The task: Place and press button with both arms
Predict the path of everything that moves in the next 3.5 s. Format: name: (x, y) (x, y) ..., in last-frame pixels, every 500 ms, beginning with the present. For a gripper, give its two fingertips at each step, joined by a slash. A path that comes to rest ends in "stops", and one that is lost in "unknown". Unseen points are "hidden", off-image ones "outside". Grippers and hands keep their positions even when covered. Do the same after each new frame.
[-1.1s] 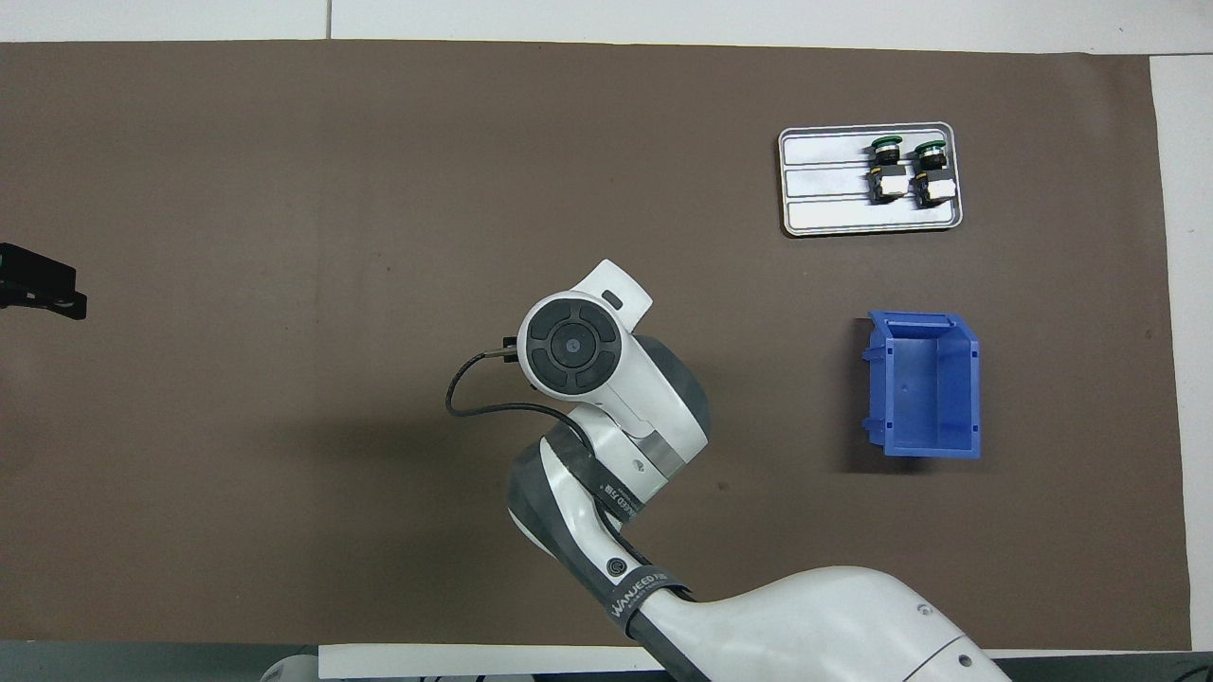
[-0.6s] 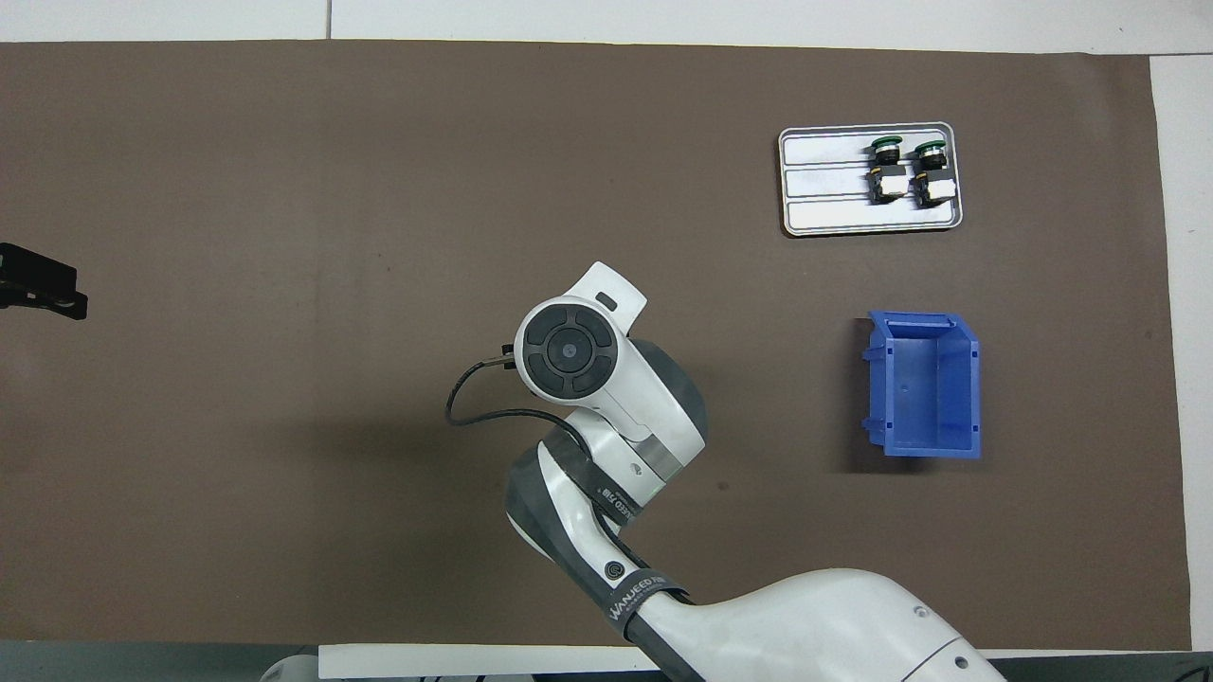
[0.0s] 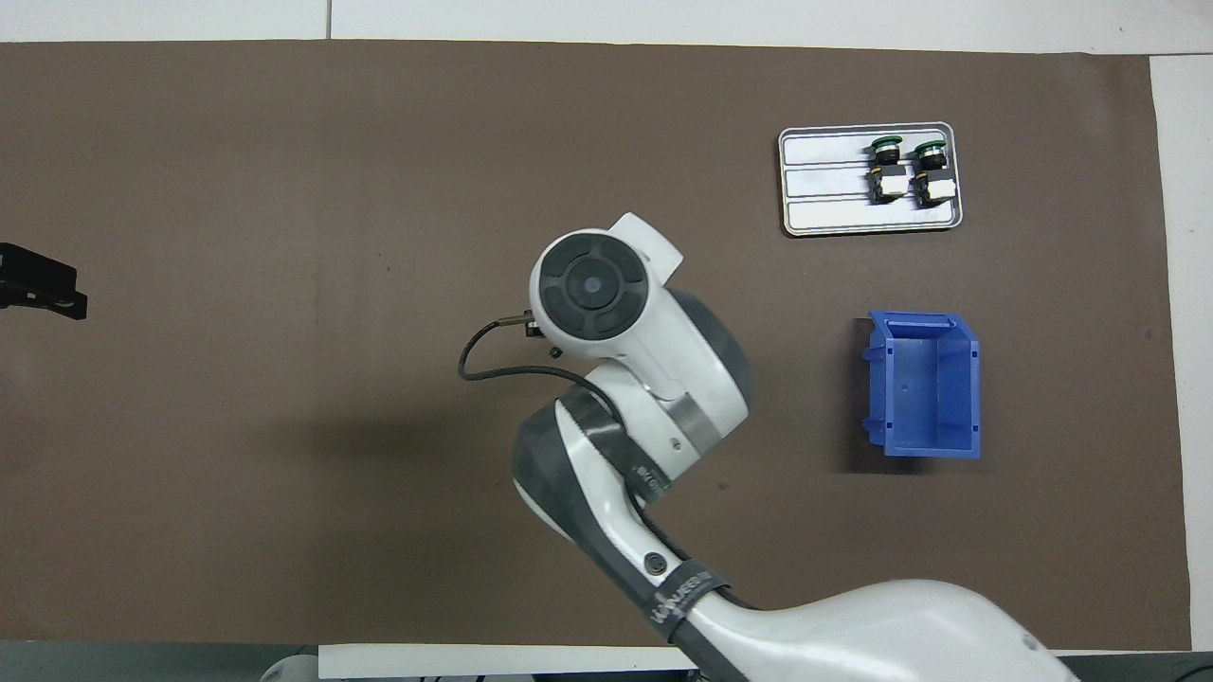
green push button: hidden (934, 278) (976, 345) (938, 354) (933, 360) stops
robot's right gripper: (605, 325)/(578, 327) (928, 299)/(897, 302) (987, 363)/(958, 366) (946, 371)/(919, 375) (940, 376)/(914, 380) (940, 380)/(913, 383) (949, 373)/(909, 379) (1002, 323)/(941, 332)

